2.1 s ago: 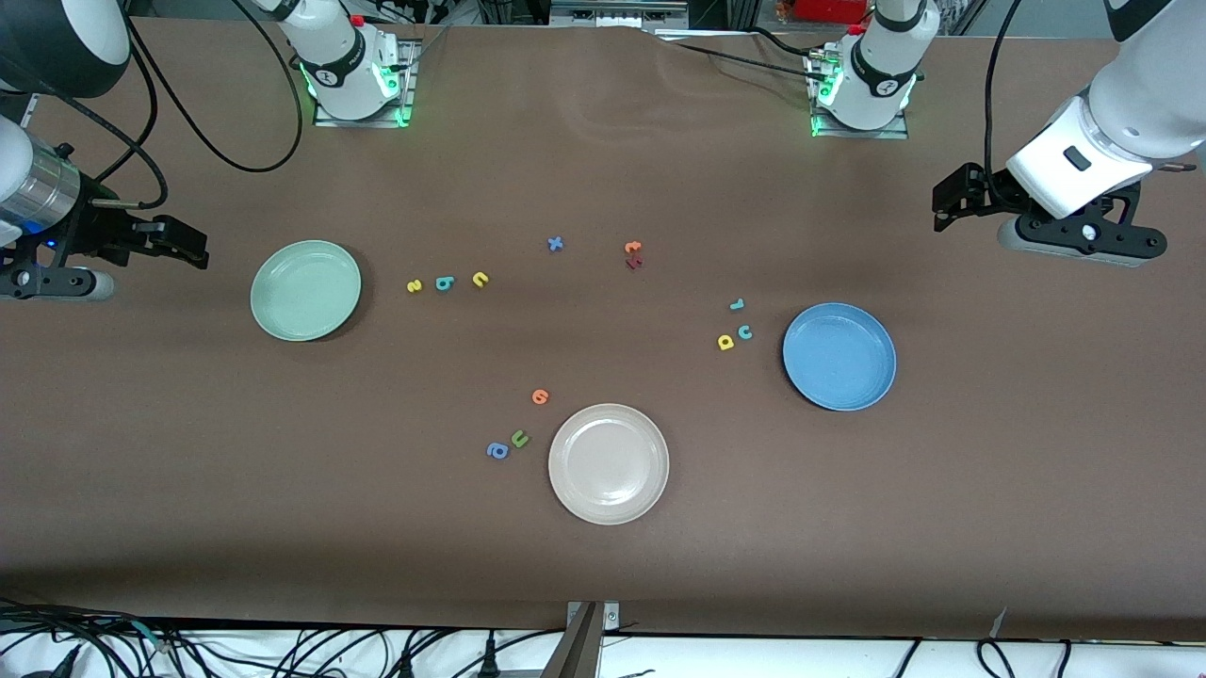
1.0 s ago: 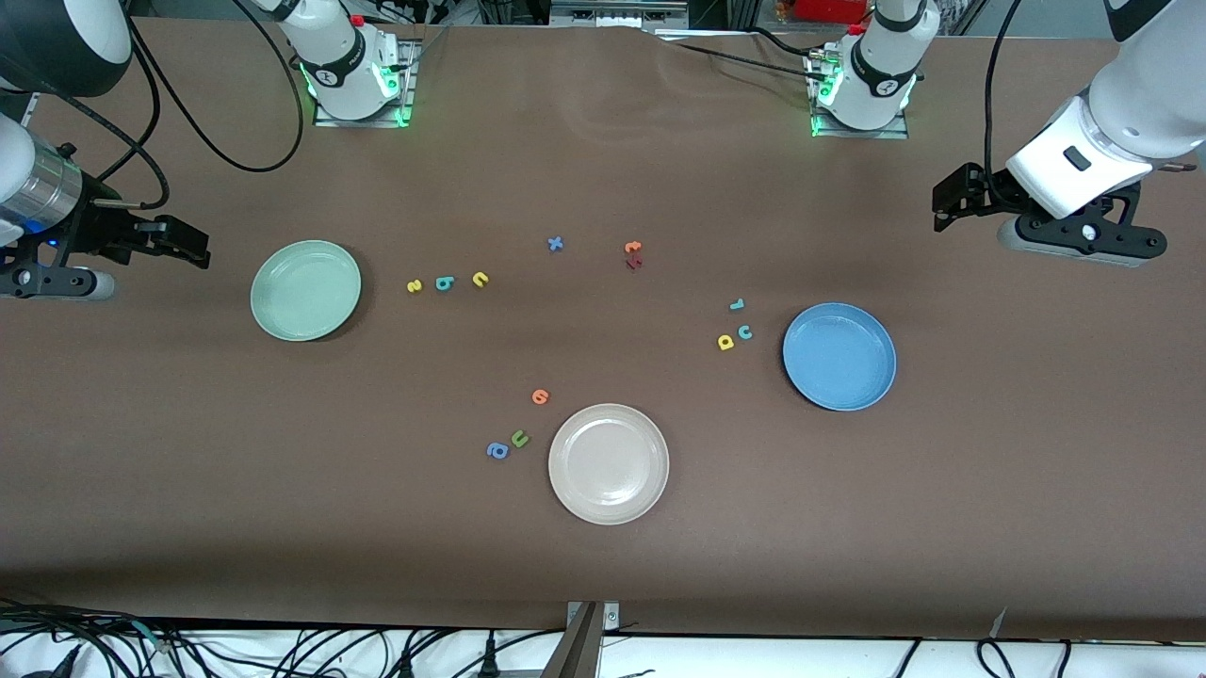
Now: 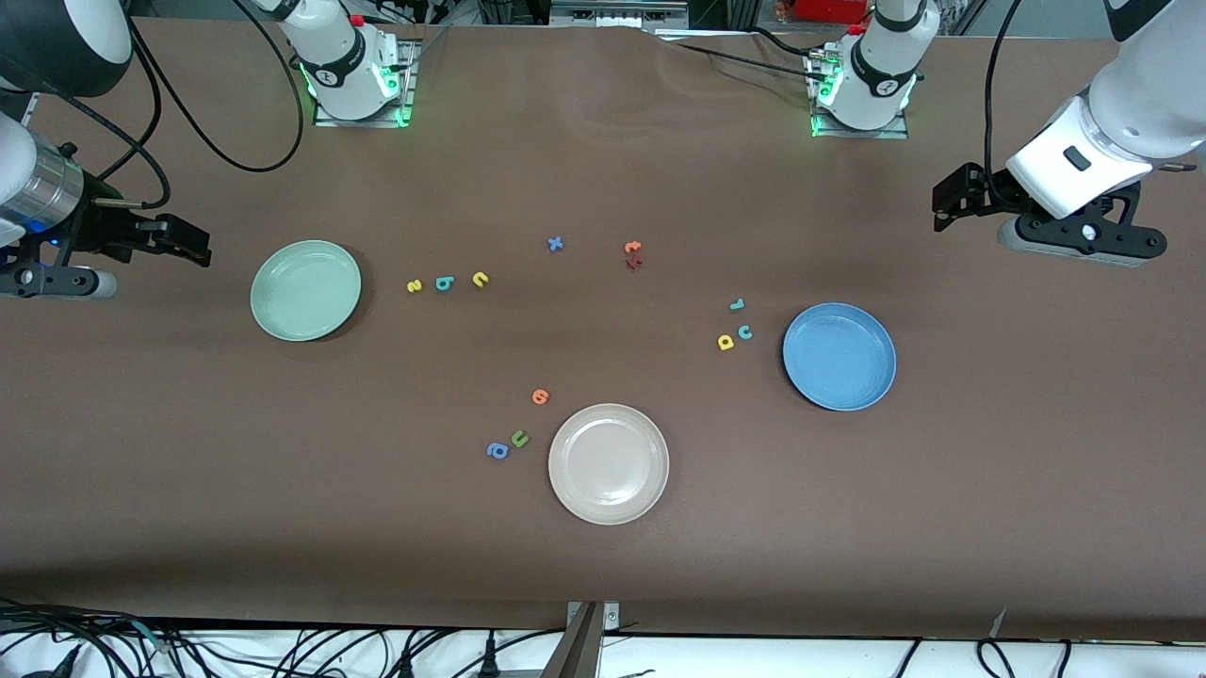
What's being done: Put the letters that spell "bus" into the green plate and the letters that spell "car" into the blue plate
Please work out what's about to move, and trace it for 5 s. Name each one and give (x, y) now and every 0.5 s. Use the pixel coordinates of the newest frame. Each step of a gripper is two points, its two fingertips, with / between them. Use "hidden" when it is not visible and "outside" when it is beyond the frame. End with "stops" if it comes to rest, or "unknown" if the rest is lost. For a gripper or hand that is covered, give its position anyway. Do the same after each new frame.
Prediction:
robot's left gripper: (939, 223)/(1013, 234) (937, 225)/(1010, 237) (935, 228)/(1007, 239) (930, 234)/(1002, 245) (929, 235)/(1001, 246) (928, 237)/(999, 248) (927, 237)/(998, 248) (906, 237)/(976, 251) (845, 288)/(908, 301) (759, 321)/(816, 329) (723, 341)/(776, 348)
robot's right gripper: (134, 257)/(206, 260) (136, 253)/(208, 256) (137, 252)/(208, 256) (137, 252)/(209, 256) (139, 252)/(210, 256) (141, 252)/(212, 255) (141, 252)/(212, 255) (171, 248)/(241, 256) (274, 247)/(338, 255) (349, 260)/(402, 262) (373, 262)/(418, 261)

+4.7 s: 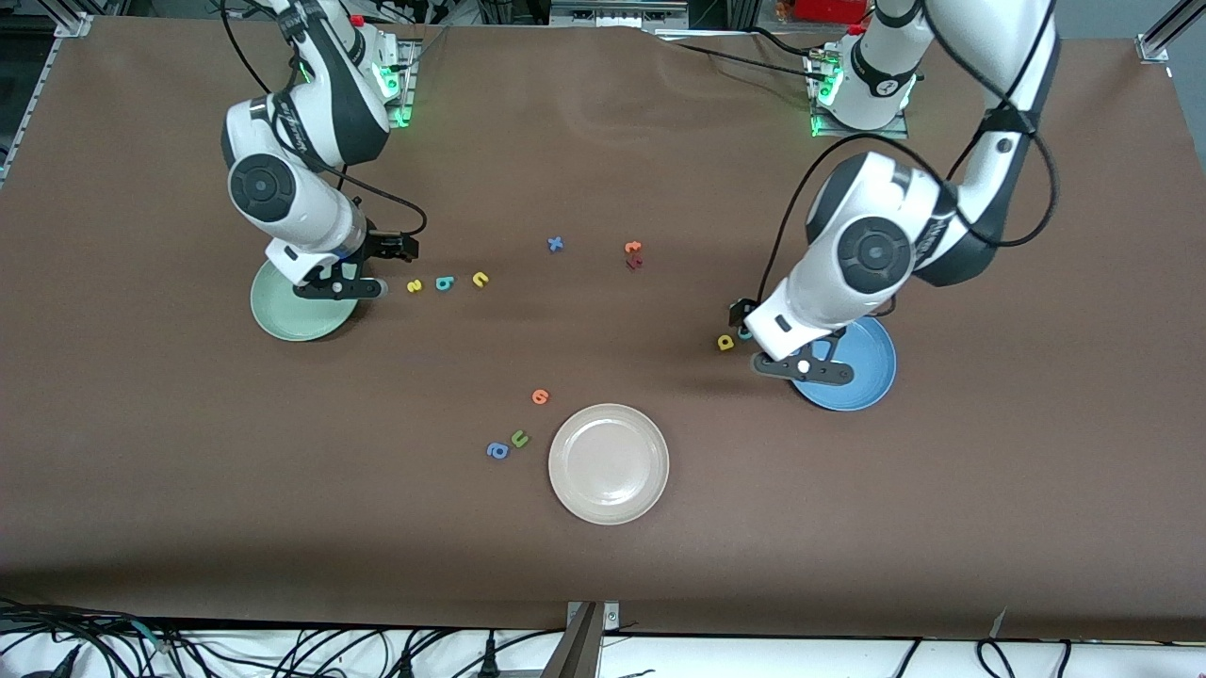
yellow letter s: (415, 286) (415, 286) (415, 286) (415, 286) (415, 286) (383, 282) (289, 274) (290, 282) (292, 290) stops
yellow letter a: (726, 341) hidden hidden hidden hidden hidden hidden hidden hidden (801, 350) (801, 350)
robot's left gripper: (745, 326)/(801, 334) (717, 345)/(768, 352) (700, 342)/(749, 348) (704, 341)/(747, 346) (704, 335)/(738, 340) (707, 336)/(730, 340) (710, 337)/(725, 341) (715, 340)/(730, 344) (794, 347)/(811, 351) (780, 335)/(823, 344) (725, 318)/(755, 321)
robot's right gripper: (358, 256)/(408, 257) (380, 264)/(422, 264) (396, 272)/(427, 272) (403, 282)/(434, 282) (411, 283)/(426, 283) (377, 277)/(392, 277) (279, 271)/(293, 271) (282, 286)/(297, 285) (262, 277)/(305, 279) (357, 265)/(400, 275) (416, 271)/(456, 283)

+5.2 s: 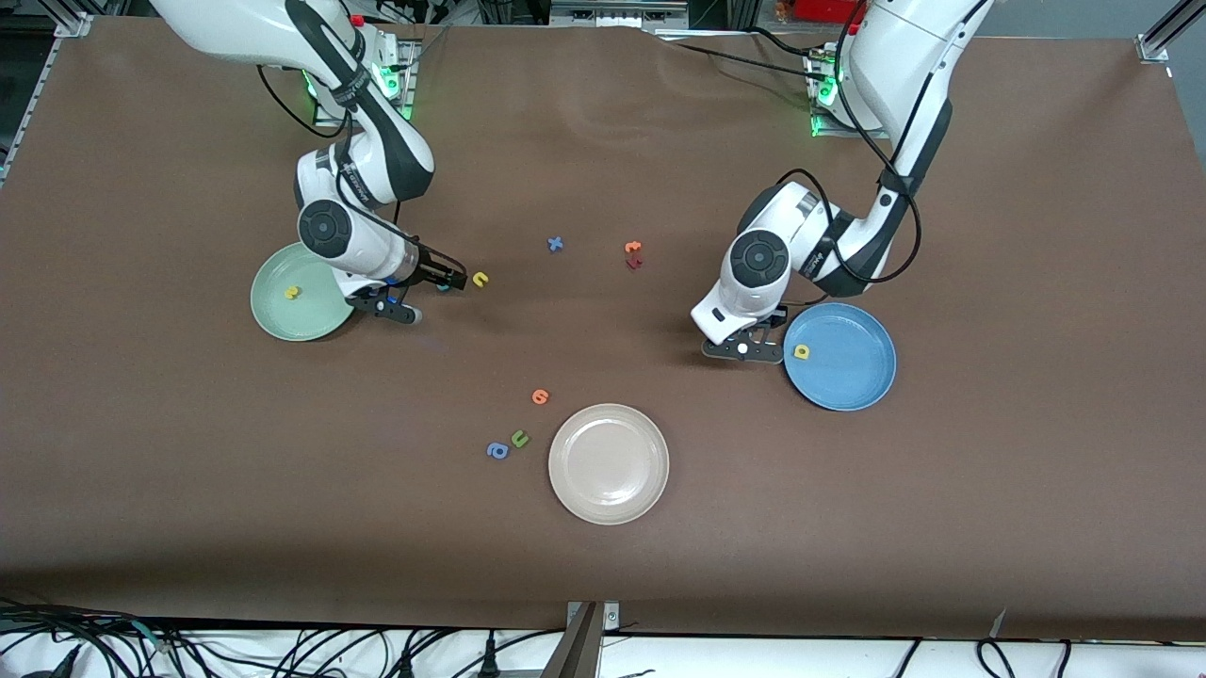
teal letter b: (445, 283) (445, 283) (445, 283) (445, 283) (442, 282) (433, 281) (381, 281) (317, 281) (325, 288) hidden (326, 288)
robot's left gripper: (724, 320)/(752, 322) (725, 325)/(754, 327) (729, 329)/(754, 331) (734, 330)/(746, 332) (758, 337)/(771, 338) (826, 347)/(841, 350) (787, 333)/(829, 342) (736, 302)/(771, 307) (723, 291)/(754, 298) (721, 295)/(749, 303) (729, 300)/(737, 303)
robot's right gripper: (420, 270)/(459, 282) (426, 266)/(463, 277) (430, 270)/(463, 280) (443, 275)/(456, 279) (446, 276)/(450, 278) (442, 273)/(446, 274) (367, 265)/(372, 267) (312, 271)/(317, 272) (313, 274)/(327, 276) (321, 262)/(369, 273) (426, 261)/(472, 276)

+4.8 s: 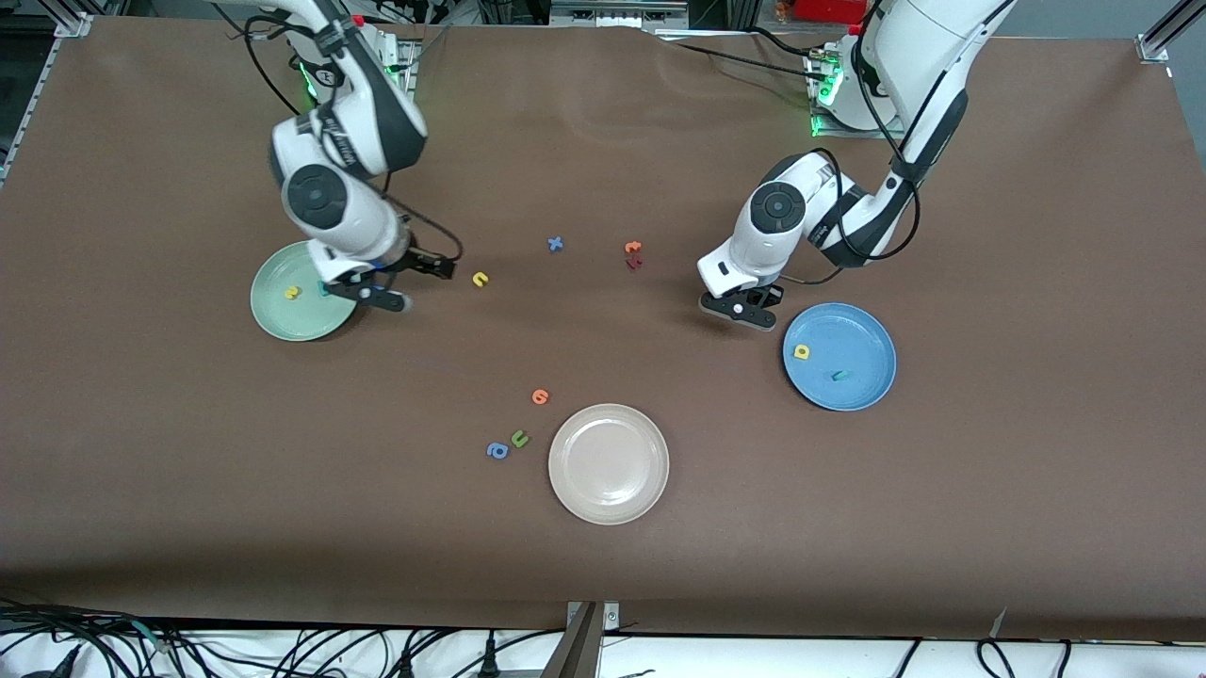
robot's left gripper: (725, 298)/(742, 303) (732, 302)/(740, 305) (773, 323)/(781, 326) (831, 335)/(851, 342) (828, 316)/(885, 333) (879, 262)/(952, 274) (944, 271)/(1018, 274) (942, 253)/(1017, 257) (945, 226)/(1020, 230) stops
robot's right gripper: (397, 260)/(444, 273) (457, 263)/(496, 285) (463, 258)/(497, 285) (463, 259)/(496, 285) (463, 258)/(496, 285) (462, 258)/(495, 285) (466, 259)/(498, 286) (467, 260)/(498, 287) (471, 264)/(499, 289) (481, 274)/(492, 283) (449, 268)/(461, 279)

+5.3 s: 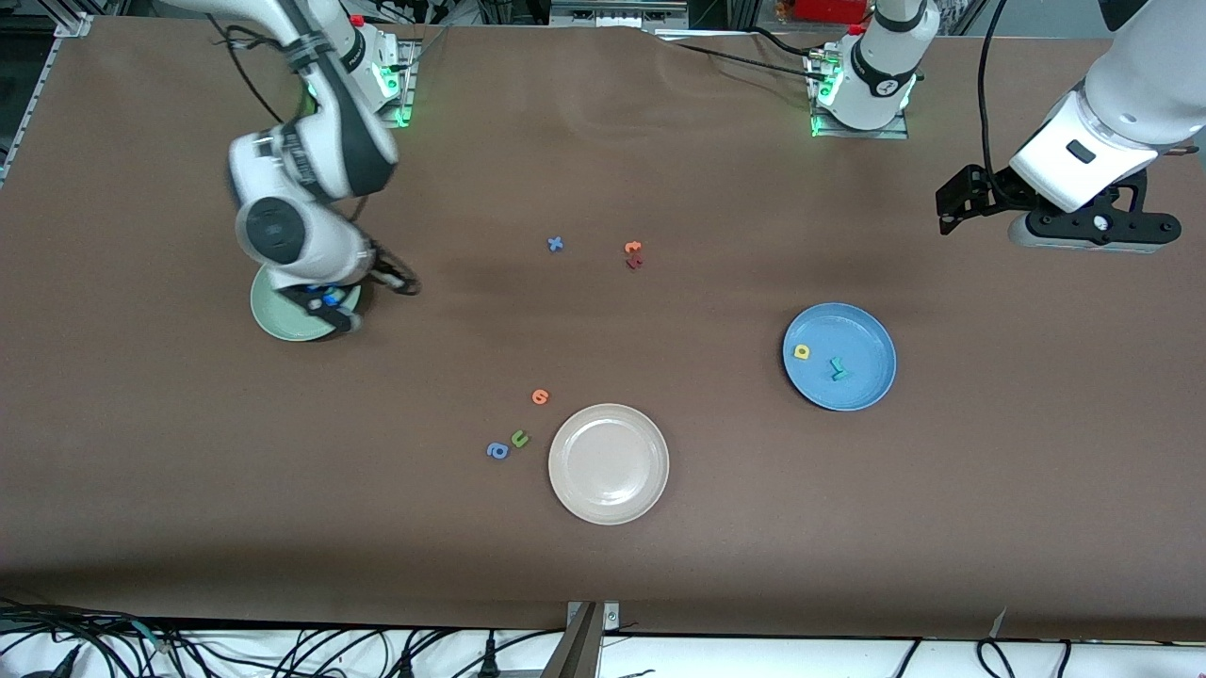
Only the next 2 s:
robot's right gripper: (382, 266)/(397, 275) (294, 273)/(310, 278) (292, 275)/(313, 280) (209, 251)/(265, 261) (136, 241)/(210, 246)

